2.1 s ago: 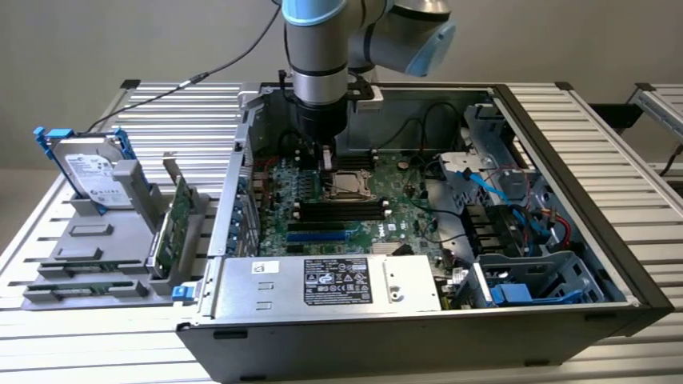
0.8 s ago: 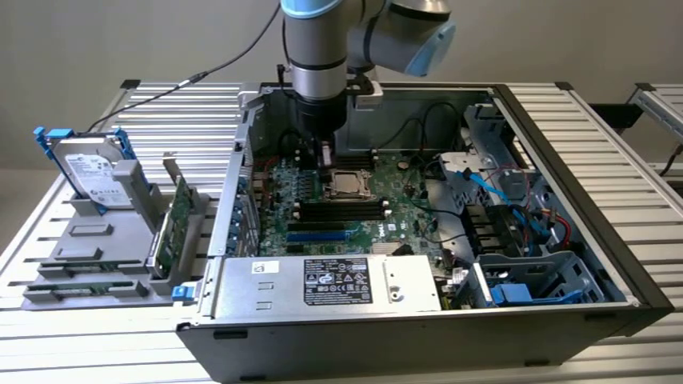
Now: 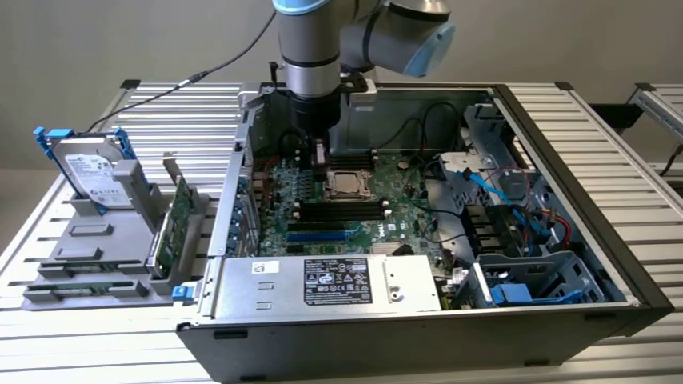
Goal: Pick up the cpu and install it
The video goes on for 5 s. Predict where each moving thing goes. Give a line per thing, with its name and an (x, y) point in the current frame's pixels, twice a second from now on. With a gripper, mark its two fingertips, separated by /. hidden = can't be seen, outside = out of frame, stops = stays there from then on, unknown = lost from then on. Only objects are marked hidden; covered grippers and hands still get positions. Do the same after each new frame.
thin metal CPU socket lever: (323, 175) (321, 174) (319, 173) (318, 171) (316, 170) (315, 169) (315, 168) stops
gripper: (321, 179)/(321, 179) (317, 178)/(317, 178) (313, 178)/(313, 177) (309, 177)/(309, 177) (305, 177)/(305, 177) (303, 177)/(303, 176) (302, 175)/(302, 175) (302, 173)/(302, 173) (302, 171)/(302, 171) (302, 169)/(302, 168) (301, 166)/(301, 165)

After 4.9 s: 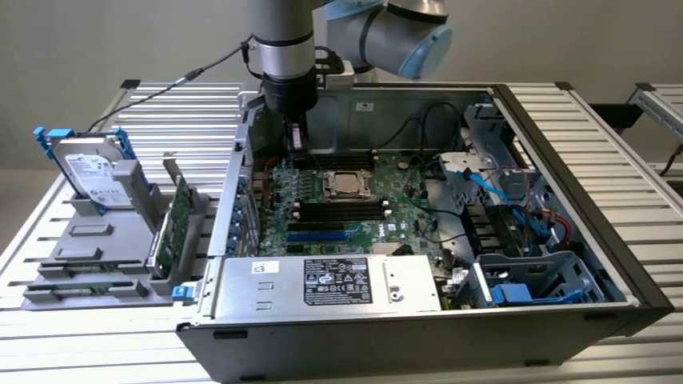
gripper: (301, 166)/(301, 166) (301, 165)/(301, 164) (301, 163)/(301, 163) (301, 160)/(301, 160) (301, 158)/(301, 157) stops

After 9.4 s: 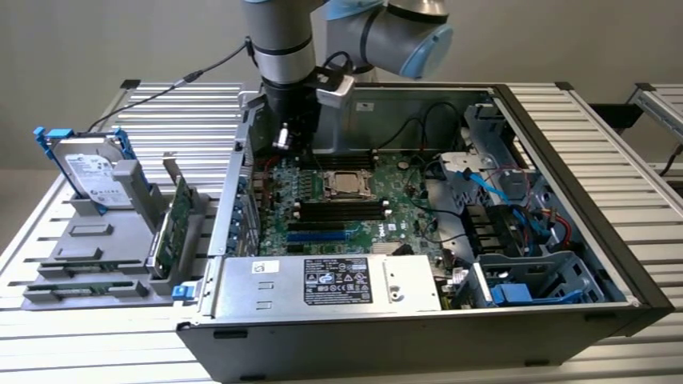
gripper: (305, 159)/(306, 159) (304, 159)/(304, 159) (303, 159)/(303, 159) (303, 158)/(303, 158) (301, 154)/(302, 154) (301, 151)/(301, 151) stops

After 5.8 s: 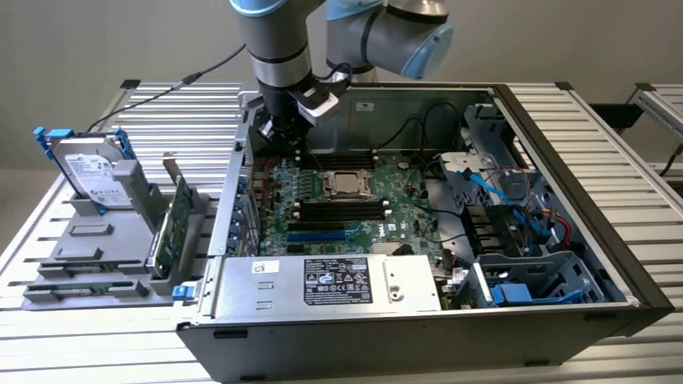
gripper: (300, 147)/(300, 147) (302, 147)/(302, 147) (303, 148)/(303, 148) (304, 148)/(305, 148) (305, 148)/(306, 148) (307, 148)/(307, 148) (308, 147)/(309, 147) (311, 146)/(311, 146) (313, 146)/(314, 146) (316, 146)/(317, 146) (319, 146)/(320, 146)

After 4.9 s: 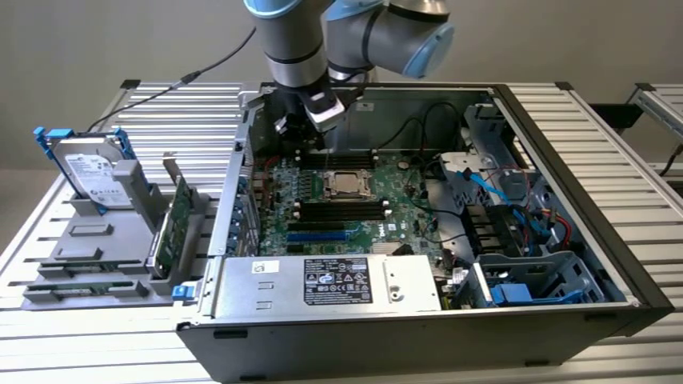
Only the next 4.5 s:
gripper: (319, 146)/(319, 146) (320, 147)/(321, 147) (321, 150)/(321, 149) (321, 153)/(322, 153) (322, 156)/(322, 156) (322, 160)/(322, 160) (322, 162)/(322, 162) stops

